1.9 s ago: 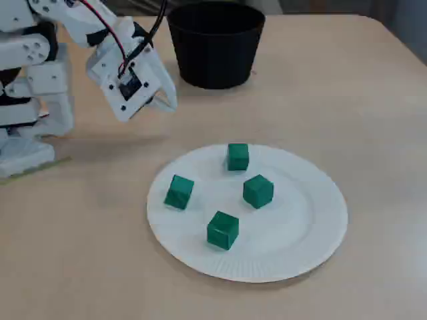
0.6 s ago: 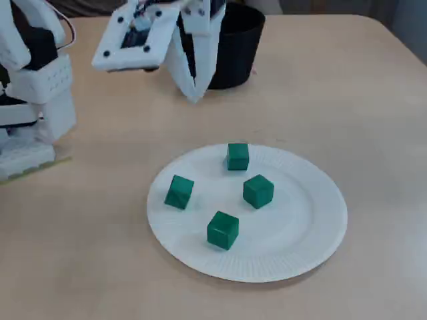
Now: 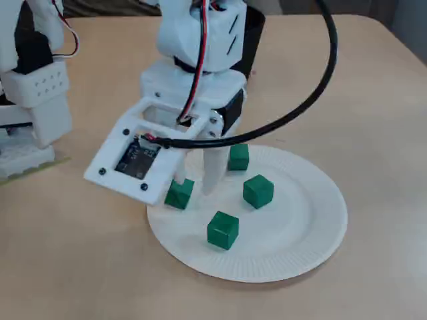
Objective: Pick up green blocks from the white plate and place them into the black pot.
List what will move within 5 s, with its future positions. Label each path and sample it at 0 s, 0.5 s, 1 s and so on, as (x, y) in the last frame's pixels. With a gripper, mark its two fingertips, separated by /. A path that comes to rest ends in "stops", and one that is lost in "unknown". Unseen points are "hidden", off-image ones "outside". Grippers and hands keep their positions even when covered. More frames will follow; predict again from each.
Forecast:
green block: (223, 231) (221, 228) (218, 226) (217, 224) hidden hidden hidden hidden hidden hidden hidden
gripper: (177, 180)/(184, 183) (175, 197)/(232, 225) (200, 224)/(247, 245) (224, 219)/(240, 225) outside (225, 8)/outside (214, 21)/outside (252, 64)/(252, 64) (230, 146)/(234, 147) (229, 168)/(272, 192) (238, 188)/(274, 211)

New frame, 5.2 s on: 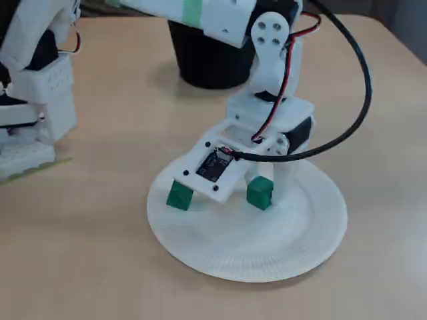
green block: (260, 193) (328, 62) hidden (223, 14) hidden hidden hidden hidden hidden hidden hidden
gripper: (250, 192)/(262, 199) (321, 92)/(341, 87) outside (222, 20)/(231, 7) (218, 32)/(219, 30) (204, 103)/(204, 103) (159, 130)/(186, 130) (148, 160)/(224, 176) (156, 180)/(217, 197) (159, 186)/(201, 199) (177, 190)/(193, 194)

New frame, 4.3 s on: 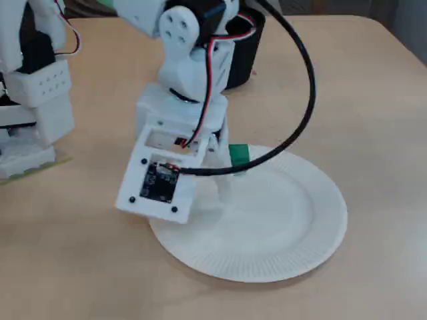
gripper: (158, 183)/(213, 200) (163, 194)/(178, 199) (287, 86)/(303, 78) outside (222, 5)/outside (243, 7)/(244, 5) (235, 107)/(235, 107) (239, 120)/(241, 120) (225, 132)/(274, 122) (212, 152)/(258, 148) (221, 162)/(261, 159)

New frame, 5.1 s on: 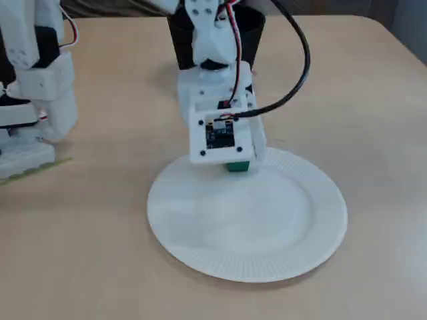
gripper: (222, 164)/(260, 161) (231, 163)/(246, 161) outside outside outside outside outside outside outside (208, 82)/(208, 82) (199, 96)/(200, 96)

